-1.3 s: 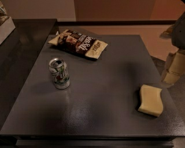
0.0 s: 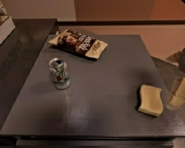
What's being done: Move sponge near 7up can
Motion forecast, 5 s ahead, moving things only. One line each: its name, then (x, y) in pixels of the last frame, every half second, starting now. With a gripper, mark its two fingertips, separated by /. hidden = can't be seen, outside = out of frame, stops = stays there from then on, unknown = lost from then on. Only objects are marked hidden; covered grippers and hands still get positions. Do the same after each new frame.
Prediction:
yellow sponge: (151, 101) (151, 101) (151, 101) (151, 101) (149, 101) (145, 99) (133, 90) (117, 84) (104, 80) (95, 79) (89, 78)
robot gripper: (169, 108)/(167, 59) (163, 115)/(161, 67) (157, 122)/(156, 75) (152, 124)/(150, 82) (148, 117)/(147, 87) (143, 110)/(142, 88) (131, 100)/(130, 79) (115, 94)/(114, 74) (103, 90)/(102, 71) (94, 87)/(94, 70) (87, 87)/(88, 69)

